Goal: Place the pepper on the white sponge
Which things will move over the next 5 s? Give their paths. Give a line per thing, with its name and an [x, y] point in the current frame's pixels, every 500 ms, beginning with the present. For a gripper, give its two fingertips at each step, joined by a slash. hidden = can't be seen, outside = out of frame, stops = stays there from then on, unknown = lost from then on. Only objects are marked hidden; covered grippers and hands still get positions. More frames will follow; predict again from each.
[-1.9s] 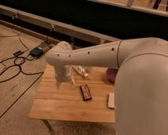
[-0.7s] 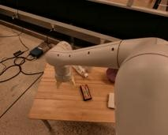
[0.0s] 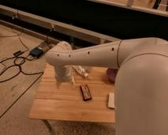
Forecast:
robot's right gripper: [58, 89]/[75, 87] [58, 89]/[75, 87] [58, 89]/[75, 87] [57, 86]/[73, 82] [59, 80]/[73, 77] [60, 78]/[73, 75] [62, 78]/[74, 75] [64, 79]/[75, 75] [64, 80]/[75, 77] [67, 79]/[72, 78] [68, 77]/[72, 76]

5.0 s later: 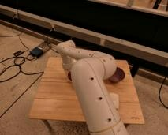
dark red pepper: [71, 76] [74, 76] [84, 84] [93, 92] [99, 96] [105, 98] [110, 100] [114, 101] [114, 101] [114, 99] [115, 99]
robot's right gripper: [68, 77]/[72, 76] [74, 78]/[78, 77] [82, 84]/[87, 84] [92, 93]/[96, 93] [98, 96]/[103, 97] [104, 98]/[109, 99] [110, 99]/[114, 100] [112, 100]/[117, 102] [108, 99]/[121, 103] [106, 96]/[124, 102] [105, 95]/[122, 101]

